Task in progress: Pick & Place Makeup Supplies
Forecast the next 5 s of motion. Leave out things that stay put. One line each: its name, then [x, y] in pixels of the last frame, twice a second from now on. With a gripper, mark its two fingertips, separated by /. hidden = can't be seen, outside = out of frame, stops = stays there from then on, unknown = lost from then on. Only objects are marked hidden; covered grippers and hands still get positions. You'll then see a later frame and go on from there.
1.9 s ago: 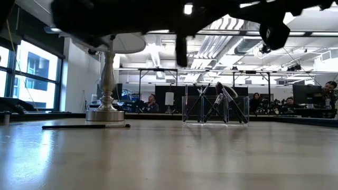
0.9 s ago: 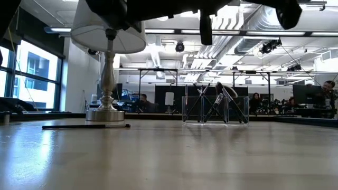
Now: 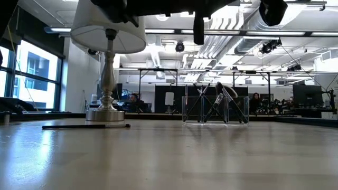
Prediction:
thin black makeup brush: hidden hidden hidden hidden hidden [240, 46] [230, 60] [215, 68] [201, 70] [197, 81] [193, 93]
robot's left gripper: outside outside outside outside [250, 4]/outside [230, 32]/[230, 23] [216, 61]/[219, 54] [194, 64]/[198, 60] [177, 67]/[181, 64] [168, 70]/[169, 69] [167, 70]/[168, 69]
robot's right gripper: outside outside outside outside outside [235, 18]/[235, 19] [231, 54]/[231, 54] [209, 82]/[209, 82] [198, 58]/[198, 59] [190, 84]/[191, 84] [195, 65]/[198, 68]

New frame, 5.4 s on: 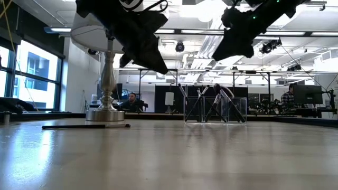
black and silver makeup brush: [86, 127] [86, 127] [86, 127] [86, 127] [86, 127] [86, 127] [95, 127] [107, 128] [120, 129] stops
robot's left gripper: [167, 72]/[168, 71] [165, 74]/[167, 70] [134, 81]/[135, 78] [102, 90]/[101, 89] [92, 98]/[90, 97] [86, 127]/[84, 129] [81, 134]/[81, 134] [116, 125]/[116, 125] [143, 118]/[143, 118] [132, 106]/[132, 106] [89, 116]/[89, 116]
robot's right gripper: [213, 57]/[215, 59] [221, 52]/[221, 53] [228, 65]/[228, 65] [220, 60]/[220, 60] [217, 58]/[217, 58] [213, 54]/[213, 54] [214, 55]/[214, 55] [256, 89]/[256, 89] [266, 107]/[266, 107] [243, 80]/[243, 80] [187, 80]/[187, 80]

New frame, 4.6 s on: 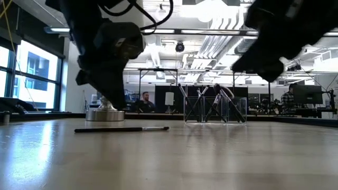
black and silver makeup brush: [121, 129] [121, 129] [121, 129] [121, 129] [119, 127] [117, 127] [115, 127] [114, 127] [112, 127] [125, 106] [167, 55]
robot's left gripper: [124, 108]/[124, 108] [81, 119]/[81, 119] [61, 103]/[61, 103] [62, 102]/[62, 102] [65, 98]/[65, 98] [91, 91]/[91, 88] [108, 121]/[108, 121] [102, 136]/[102, 136] [101, 134]/[101, 135] [114, 112]/[114, 112] [165, 59]/[166, 58]
robot's right gripper: [234, 70]/[234, 70] [178, 88]/[178, 88] [163, 110]/[163, 110] [165, 121]/[165, 121] [164, 128]/[164, 128] [163, 128]/[163, 128] [162, 127]/[162, 127] [161, 127]/[161, 127] [165, 113]/[166, 113] [228, 114]/[228, 114] [232, 63]/[232, 63]

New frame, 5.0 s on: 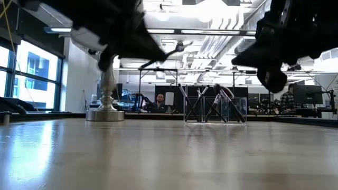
black and silver makeup brush: [167, 55] [188, 25] [191, 20] [192, 27] [195, 40] [198, 52] [198, 61] [194, 77] [188, 97] [187, 102] [187, 102]
robot's left gripper: [165, 59]/[166, 58] [191, 24]/[191, 24] [193, 19]/[193, 19] [193, 19]/[193, 19] [192, 22]/[195, 16] [176, 20]/[180, 9] [102, 64]/[106, 61] [89, 67]/[89, 66] [82, 63]/[82, 61] [82, 63]/[83, 61] [87, 59]/[87, 57]
robot's right gripper: [232, 63]/[232, 63] [208, 11]/[207, 22] [196, 9]/[196, 23] [196, 6]/[196, 11] [196, 5]/[196, 7] [196, 22]/[196, 23] [196, 57]/[197, 58] [195, 56]/[196, 56] [187, 81]/[188, 81] [187, 72]/[192, 75] [202, 40]/[205, 44]

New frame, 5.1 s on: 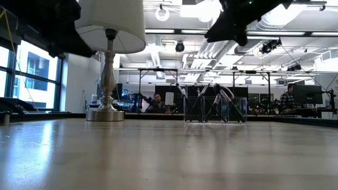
robot's left gripper: [91, 55]/[92, 53] [121, 47]/[122, 44] [141, 40]/[141, 39] [136, 51]/[136, 51] [103, 54]/[103, 54] [89, 55]/[89, 55] [85, 48]/[85, 48] [89, 51]/[89, 51] stops
robot's right gripper: [205, 37]/[207, 41] [216, 29]/[216, 30] [224, 22]/[224, 23] [221, 24]/[221, 24] [217, 24]/[217, 24] [217, 25]/[217, 25] [217, 25]/[217, 25] [219, 28]/[219, 28] [220, 29]/[220, 29] [220, 29]/[220, 29] [222, 32]/[222, 33]

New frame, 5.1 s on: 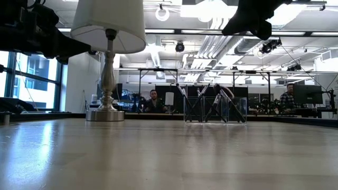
robot's right gripper: [223, 33]/[223, 33] [232, 42]/[232, 42] [240, 48]/[240, 48] [262, 69]/[262, 69] [268, 66]/[268, 66] [264, 52]/[264, 52] [266, 44]/[266, 44] [270, 45]/[270, 45] stops

